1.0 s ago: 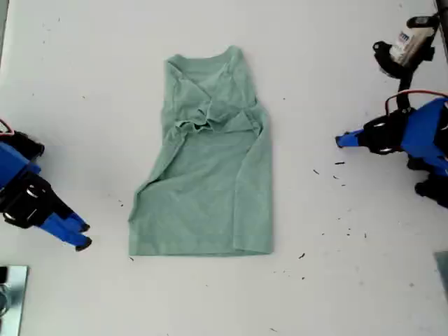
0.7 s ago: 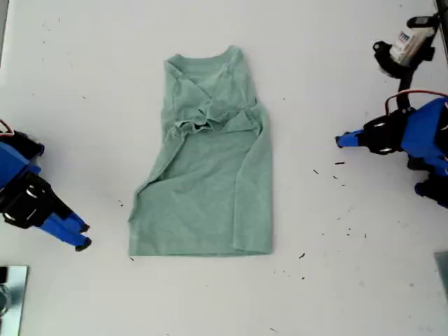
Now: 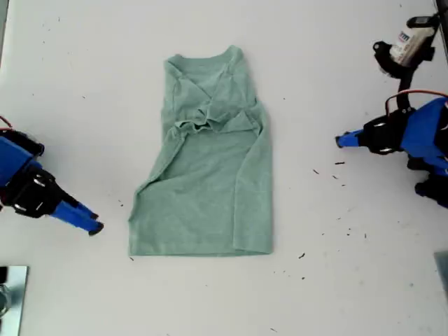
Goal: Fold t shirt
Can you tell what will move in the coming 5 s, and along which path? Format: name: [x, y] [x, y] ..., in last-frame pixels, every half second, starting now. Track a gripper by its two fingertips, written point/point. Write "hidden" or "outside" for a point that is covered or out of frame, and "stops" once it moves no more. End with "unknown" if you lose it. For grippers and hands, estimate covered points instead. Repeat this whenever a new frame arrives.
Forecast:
green t-shirt: [207, 164] [207, 164] [207, 164] [207, 164] [207, 164] [206, 164] [204, 165] [197, 166] [199, 163] [204, 160] [211, 161]
robot's left gripper: [92, 222]/[95, 228] [102, 200]/[102, 199] [77, 214]/[77, 214] [94, 239]/[104, 239] [104, 240]/[134, 243] [120, 236]/[143, 238] [128, 233]/[134, 234] [116, 230]/[116, 230] [142, 237]/[142, 237] [191, 226]/[194, 226] [204, 238]/[220, 248]
robot's right gripper: [345, 138]/[341, 140] [344, 146]/[342, 145] [344, 148]/[342, 148] [344, 148]/[342, 148] [344, 148]/[342, 148] [343, 156]/[341, 156] stops

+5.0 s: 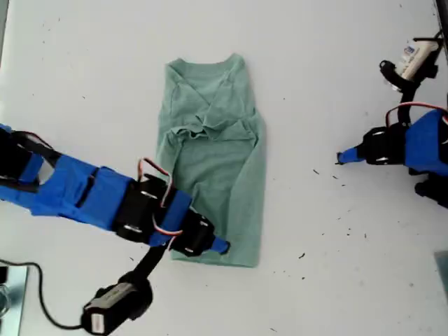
green t-shirt: [211, 161] [211, 161] [211, 161] [211, 161] [211, 161] [211, 161] [213, 164] [212, 176] [207, 178] [205, 142] [207, 119]
robot's left gripper: [204, 238]/[220, 248] [129, 207]/[141, 211] [92, 212]/[93, 212] [95, 216]/[95, 216] [144, 237]/[151, 239] [160, 227]/[183, 234] [186, 241]/[207, 250] [185, 255]/[186, 255] [185, 286]/[186, 287] [191, 163]/[191, 163] [121, 58]/[128, 48]
robot's right gripper: [344, 158]/[342, 158] [345, 154]/[343, 154] [345, 154]/[343, 154] [342, 163]/[340, 163] [276, 204]/[264, 208] [266, 215]/[237, 225] [258, 236]/[236, 245] [254, 242]/[253, 243] [247, 232]/[246, 233] [228, 118]/[227, 119] [274, 19]/[254, 15]

